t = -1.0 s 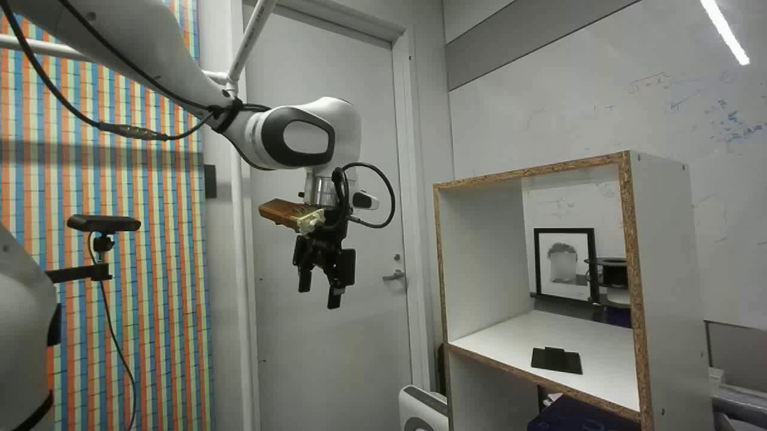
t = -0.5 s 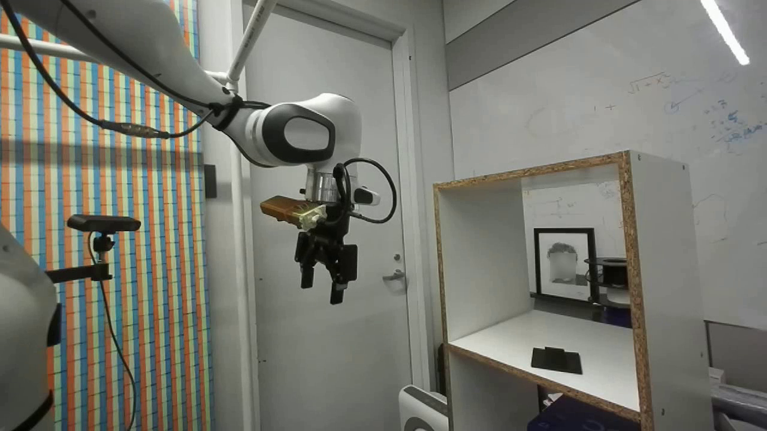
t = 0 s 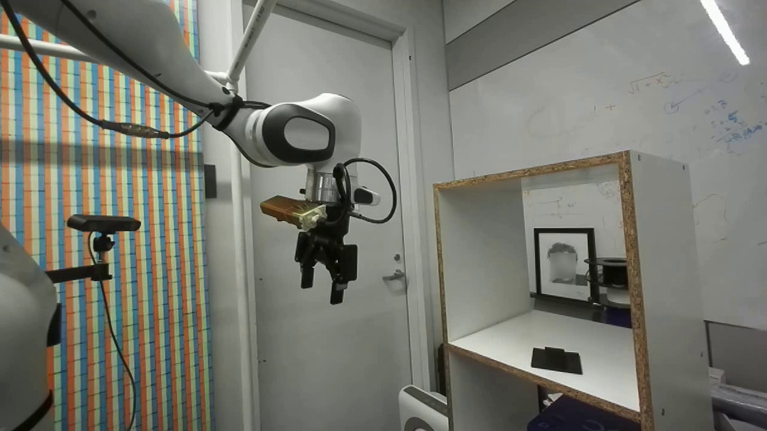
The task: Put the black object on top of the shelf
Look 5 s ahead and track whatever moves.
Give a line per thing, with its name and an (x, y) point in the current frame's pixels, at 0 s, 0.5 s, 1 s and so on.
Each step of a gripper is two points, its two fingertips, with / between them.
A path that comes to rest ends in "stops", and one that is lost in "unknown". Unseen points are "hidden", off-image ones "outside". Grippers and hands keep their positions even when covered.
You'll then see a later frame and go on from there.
flat black plate with handle: (556, 359) (556, 359) (556, 359) (556, 359) (556, 359) (556, 359) (556, 359) (555, 359) (550, 358) (540, 346) (500, 309)
gripper: (337, 302)/(309, 289) (340, 304)/(311, 291) (395, 312)/(349, 304) (463, 329)/(410, 329) (497, 350)/(442, 347) (532, 354)/(472, 349) (568, 346)/(507, 340) (572, 349)/(524, 340) (564, 355)/(545, 351) (559, 345)/(540, 339) (509, 313)/(491, 309)

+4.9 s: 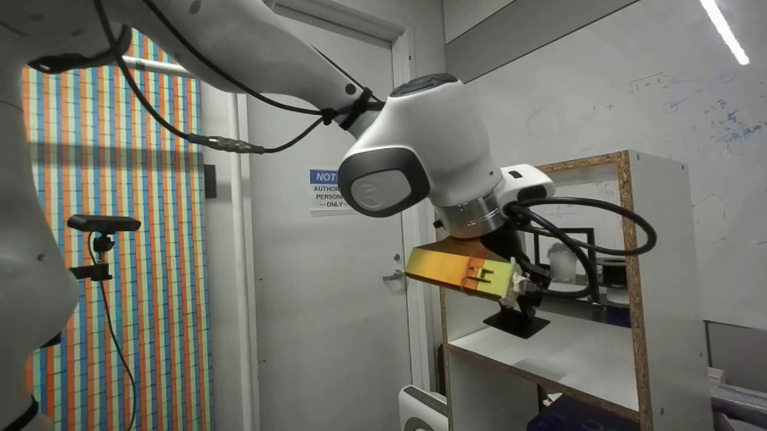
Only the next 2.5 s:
flat black plate with handle: (516, 322) (459, 270) (471, 164) (509, 141) (538, 163) (538, 163)
gripper: (529, 318)/(510, 313) (470, 265)/(454, 263) (484, 157)/(469, 161) (524, 133)/(508, 138) (567, 142)/(535, 148) (548, 121)/(501, 132)

